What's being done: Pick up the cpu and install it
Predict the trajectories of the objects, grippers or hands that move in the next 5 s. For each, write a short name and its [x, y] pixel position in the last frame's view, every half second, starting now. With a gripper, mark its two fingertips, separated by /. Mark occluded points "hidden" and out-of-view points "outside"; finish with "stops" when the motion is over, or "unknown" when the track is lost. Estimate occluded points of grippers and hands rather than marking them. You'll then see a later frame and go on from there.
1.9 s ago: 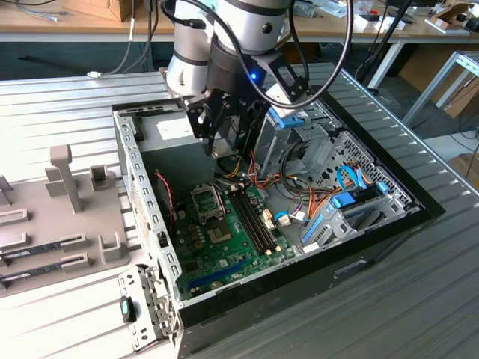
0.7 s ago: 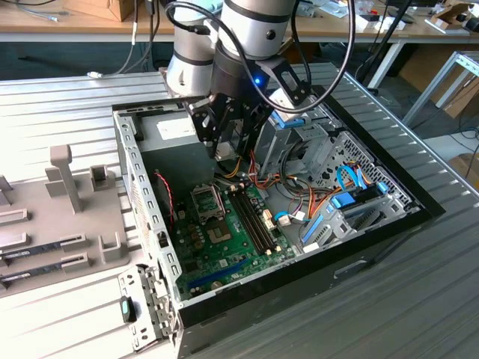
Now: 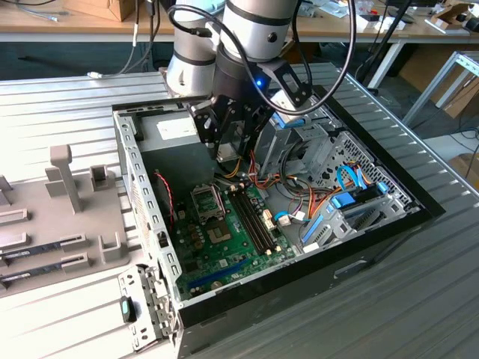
square silver CPU chip: [228, 153] [228, 154] [229, 157] [231, 162] [233, 165] [234, 170] [235, 173] [236, 175] [237, 178] stops
gripper: [235, 150]/[214, 154] [236, 151]/[216, 155] [237, 154]/[216, 158] [239, 159]/[218, 163] [240, 163]/[220, 167] [242, 167]/[221, 171] [243, 170]/[223, 175] [243, 172]/[223, 177] [244, 174]/[223, 179] stops

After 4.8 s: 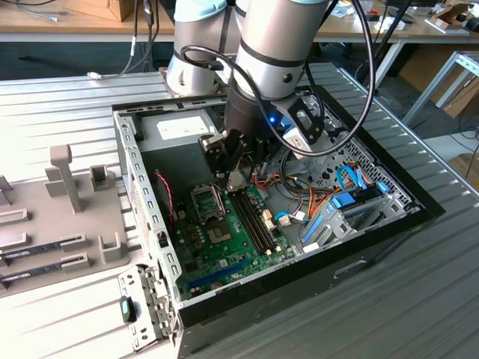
square silver CPU chip: [237, 180] [237, 182] [237, 183] [237, 184] [238, 185] [238, 187] [238, 188] [238, 189] stops
gripper: [244, 177]/[224, 182] [244, 178]/[224, 183] [245, 179]/[224, 185] [245, 180]/[224, 186] [245, 182]/[225, 187] [245, 183]/[225, 188] [246, 184]/[225, 189] [246, 185]/[226, 190] stops

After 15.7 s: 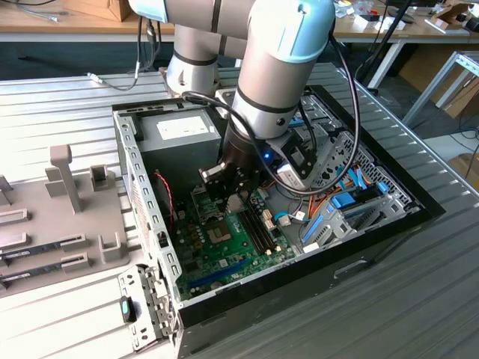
square silver CPU chip: [234, 203] [234, 204] [234, 204] [234, 204] [232, 205] [228, 208] [225, 211] [222, 215] [222, 218] [222, 222] [221, 226]
gripper: [242, 200]/[223, 206] [242, 200]/[222, 206] [242, 201]/[222, 206] [242, 201]/[222, 206] [240, 202]/[221, 207] [235, 205]/[215, 211] [232, 208]/[212, 214] [230, 211]/[210, 217] [230, 215]/[211, 220] [230, 218]/[210, 224] [229, 222]/[210, 227]

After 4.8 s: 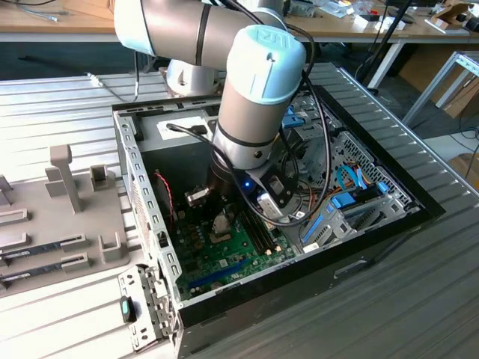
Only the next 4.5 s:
gripper: [229, 220]/[210, 226] [229, 223]/[210, 229] [229, 226]/[210, 231] [229, 227]/[210, 233] [229, 227]/[210, 233] [231, 227]/[208, 233] [231, 227]/[208, 234] [232, 226]/[209, 233] [233, 228]/[210, 235] [234, 229]/[211, 236]

